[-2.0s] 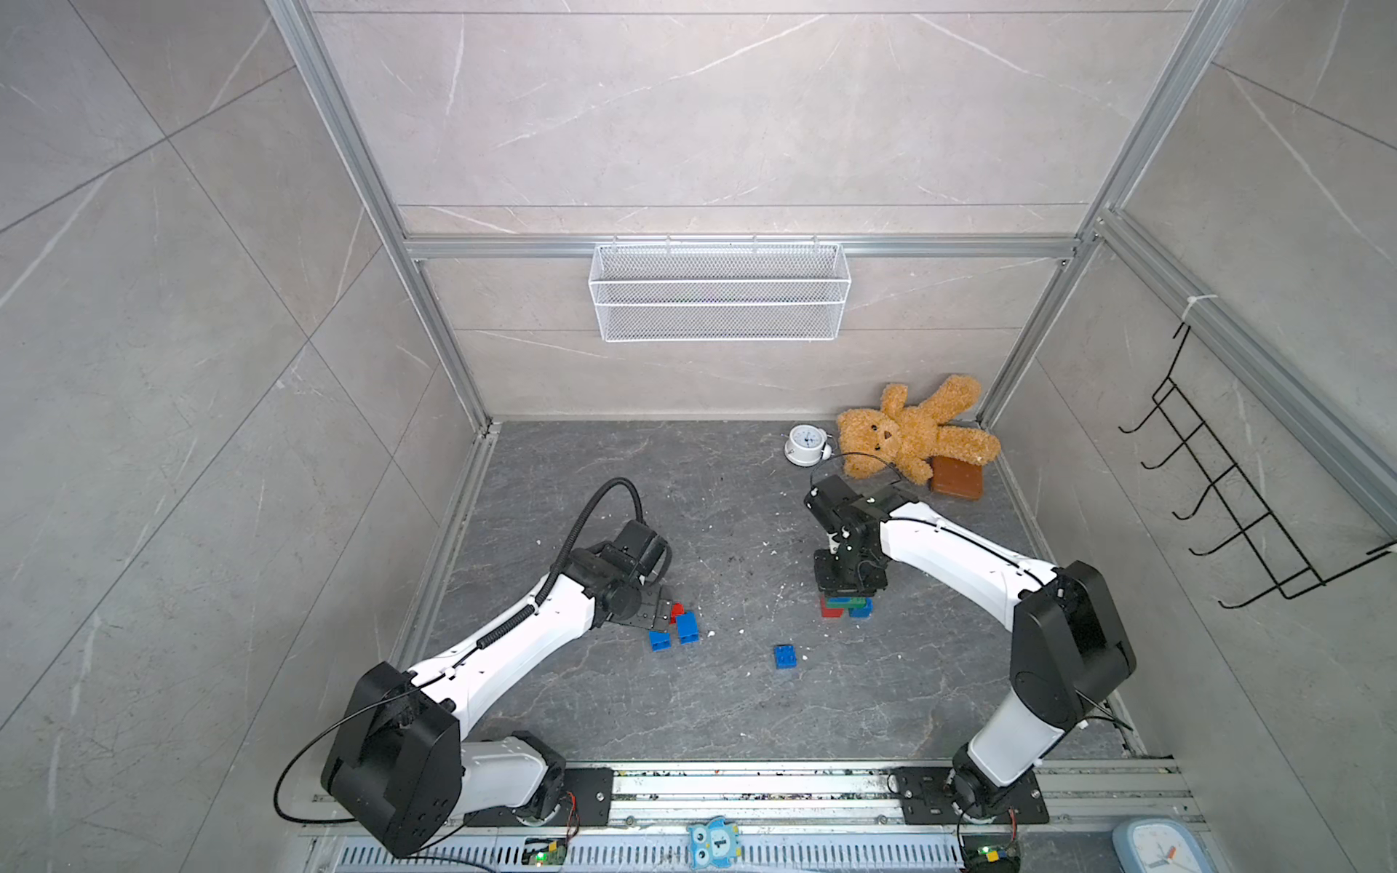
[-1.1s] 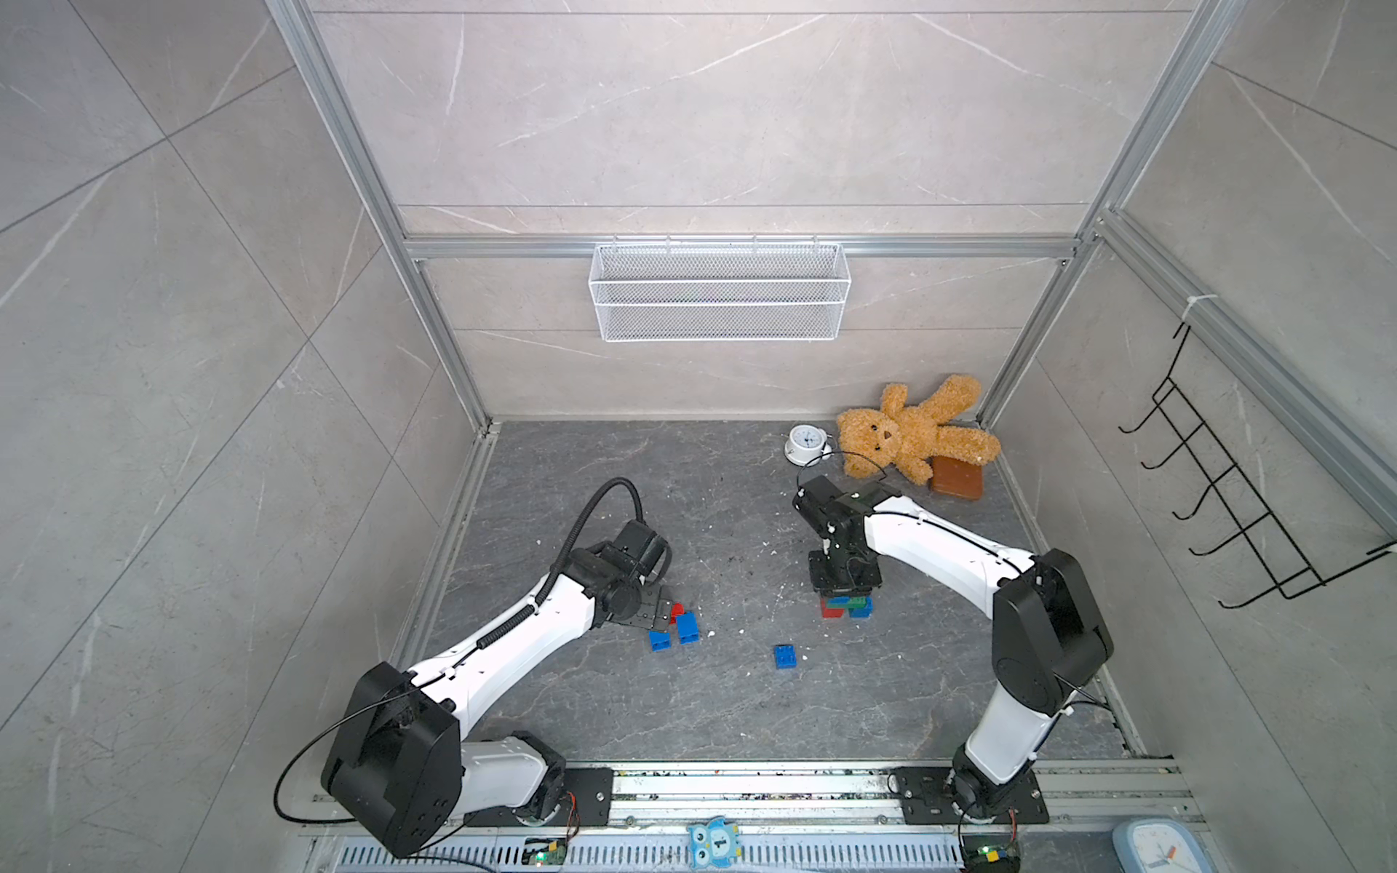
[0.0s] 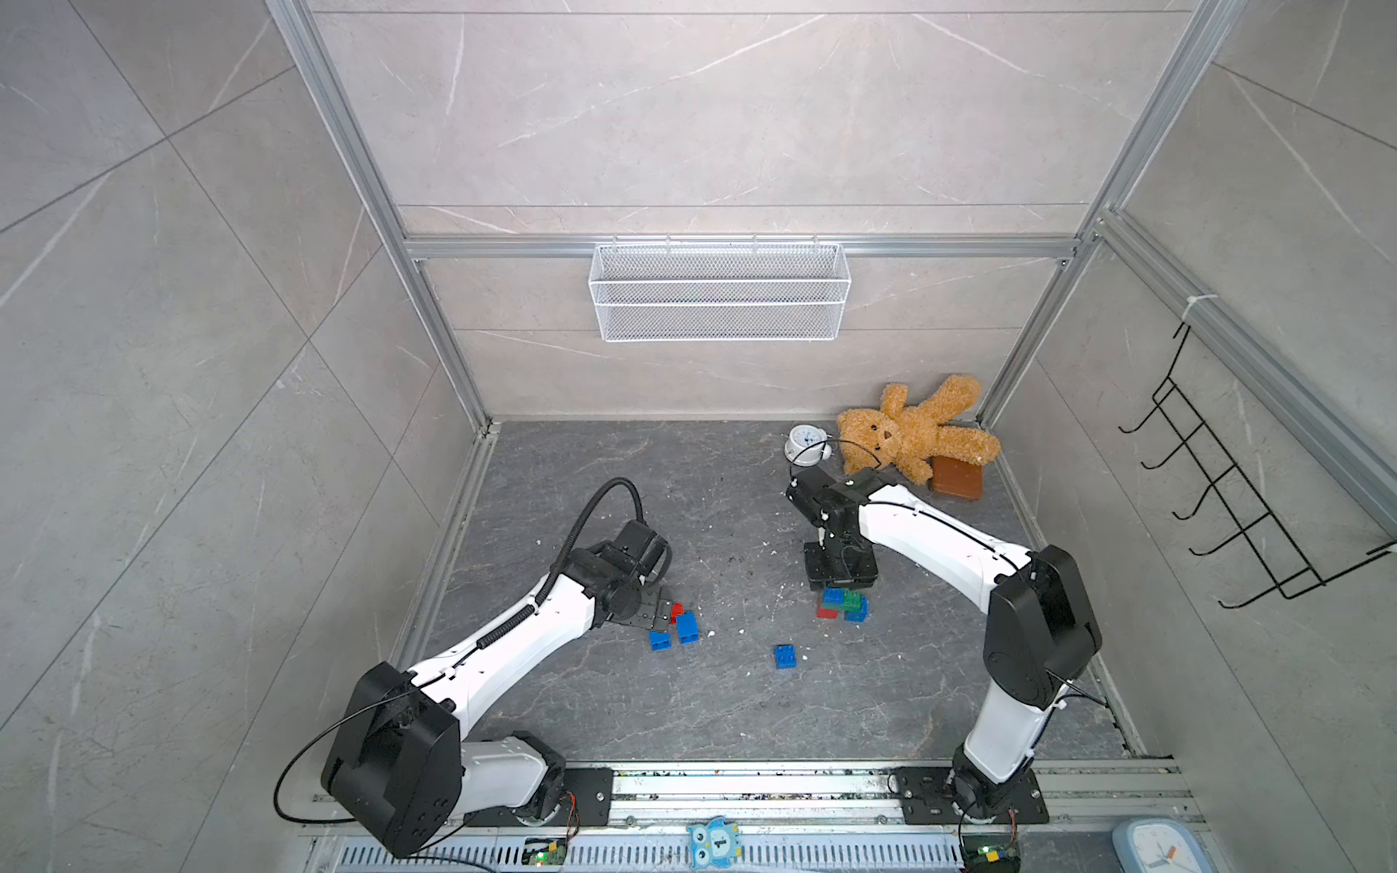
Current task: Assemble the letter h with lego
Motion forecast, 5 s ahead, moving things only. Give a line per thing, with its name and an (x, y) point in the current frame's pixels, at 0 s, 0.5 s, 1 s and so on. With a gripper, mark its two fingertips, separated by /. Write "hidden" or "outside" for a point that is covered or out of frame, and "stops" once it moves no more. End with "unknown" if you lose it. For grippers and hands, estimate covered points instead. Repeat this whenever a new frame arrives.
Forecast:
small blue lego brick: (784, 655) (784, 655) hidden hidden hidden hidden hidden (836, 587) stops
robot's right gripper: (819, 589)/(849, 587) (789, 629)/(823, 624) (756, 663)/(790, 658) (768, 660)/(797, 656) (775, 658)/(794, 655) (797, 605)/(817, 604) (826, 584)/(846, 585) stops

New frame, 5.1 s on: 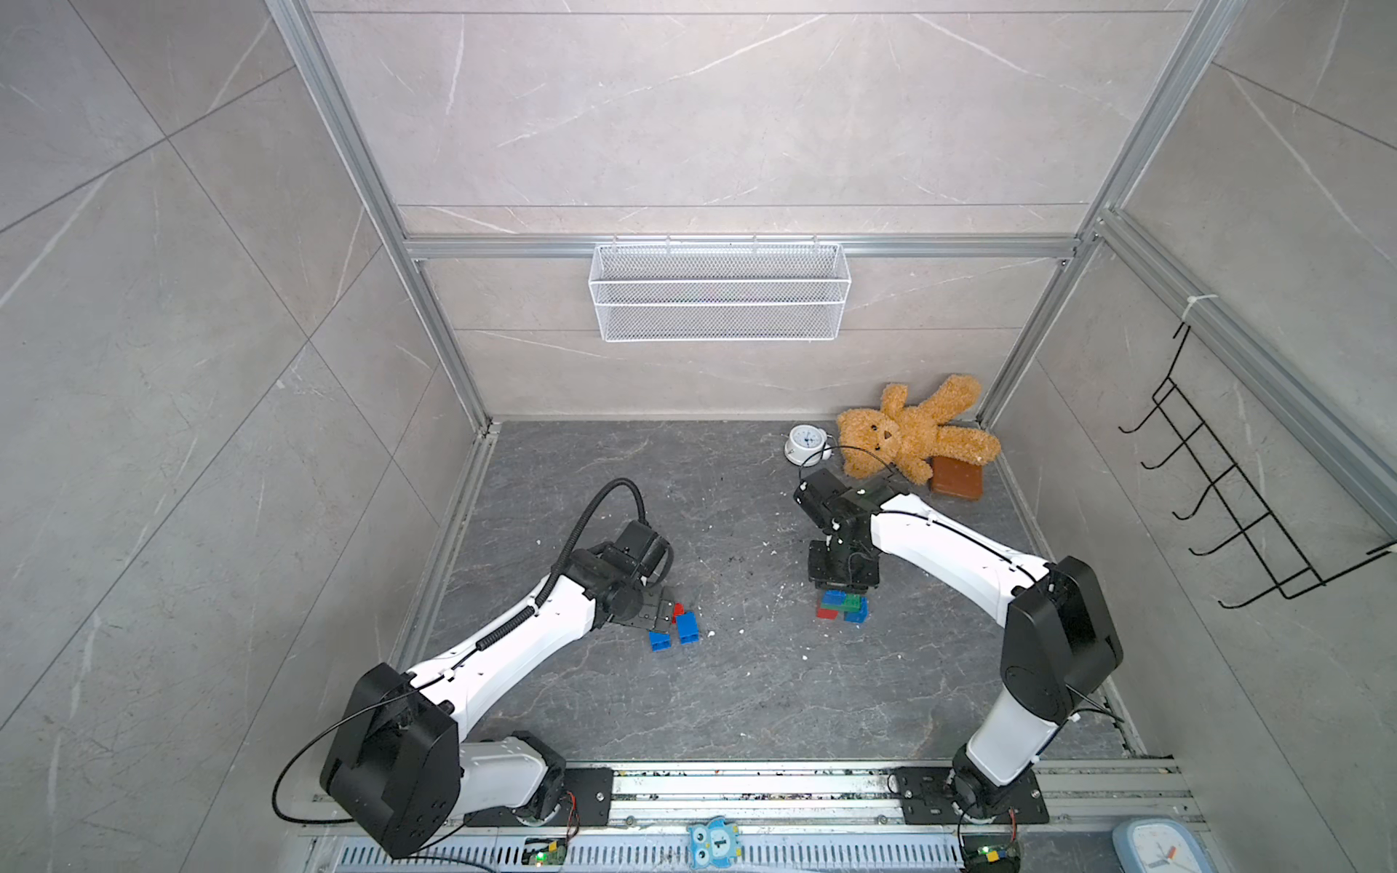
robot's right gripper: (824, 588)/(843, 591) (824, 586)/(843, 588) (824, 587)/(843, 589) (825, 587)/(844, 589) (829, 587)/(848, 589) (826, 589)/(846, 590) (826, 590)/(845, 592) (825, 590)/(844, 592) (824, 593)/(854, 596) (813, 580)/(854, 583) (811, 610)/(855, 617)

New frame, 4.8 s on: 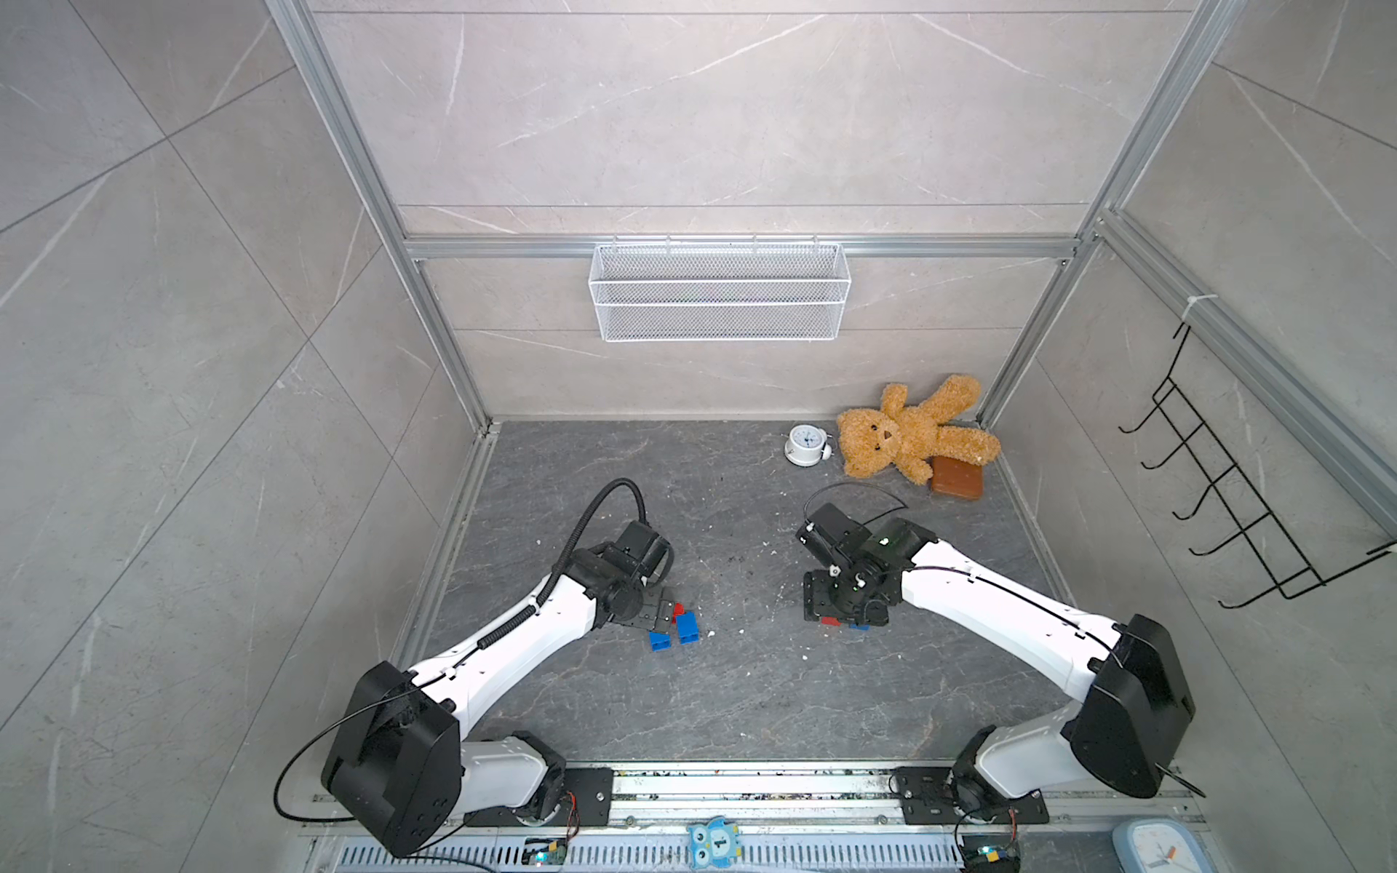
red, green and blue lego assembly: (847, 613) (847, 613) (847, 613) (846, 612) (841, 614) (828, 625) (812, 643) (811, 651) stops
robot's right gripper: (810, 609)/(854, 613) (809, 602)/(850, 609) (819, 599)/(849, 604) (825, 604)/(847, 607) (832, 609)/(852, 611) (803, 611)/(824, 610) (788, 627)/(809, 627) (784, 629)/(803, 630) (786, 637)/(805, 638) (779, 637)/(805, 638) (776, 578)/(811, 577)

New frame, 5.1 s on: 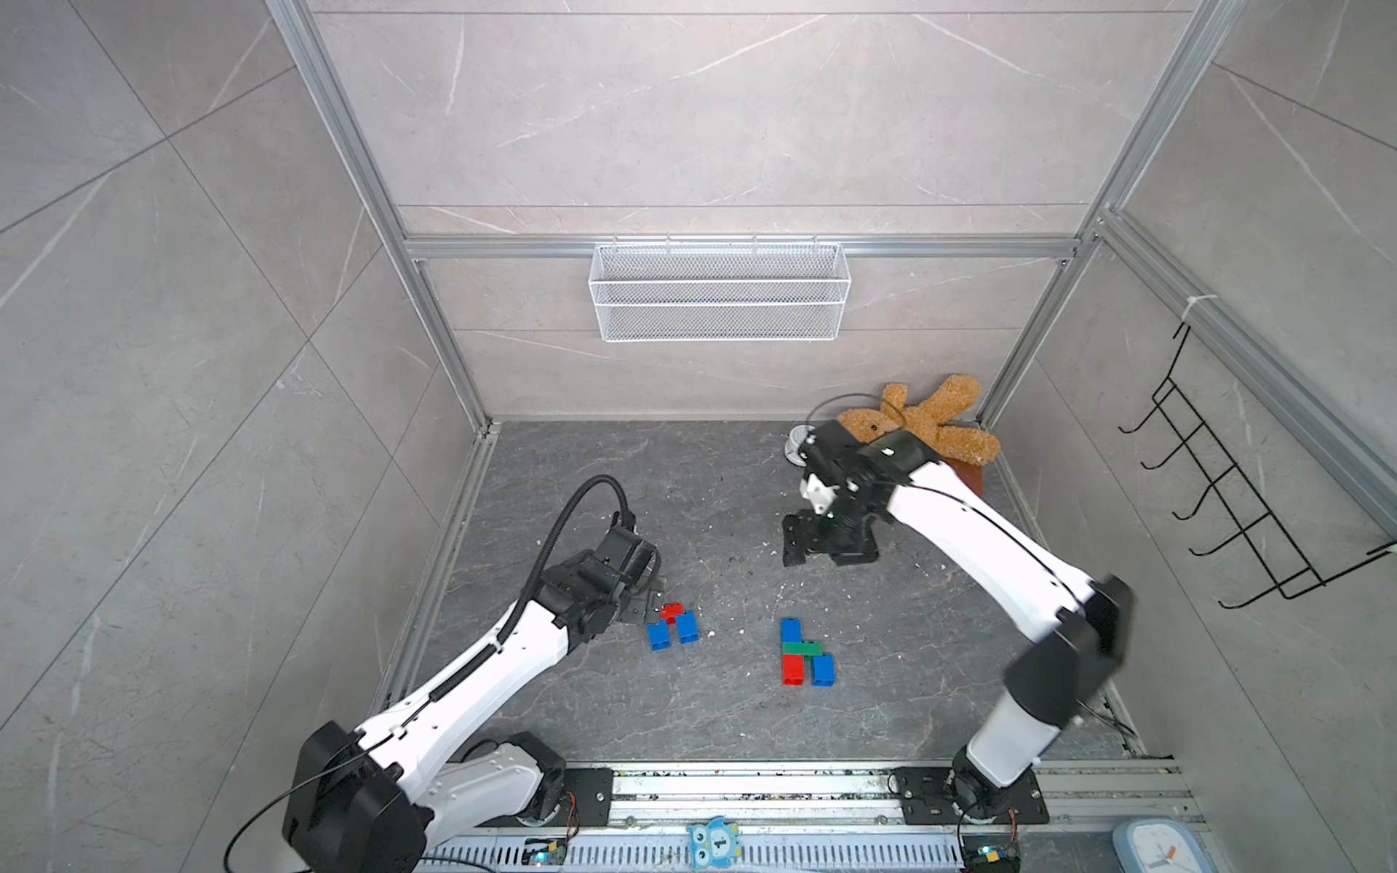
robot's left gripper: (591, 585)/(650, 592) (529, 593)/(588, 585) (505, 583)/(559, 568) (520, 555)/(573, 546) (523, 550)/(575, 542) stops
robot's right gripper: (786, 563)/(835, 563) (862, 559)/(921, 551) (897, 541)/(954, 546) (895, 529)/(949, 537) stops

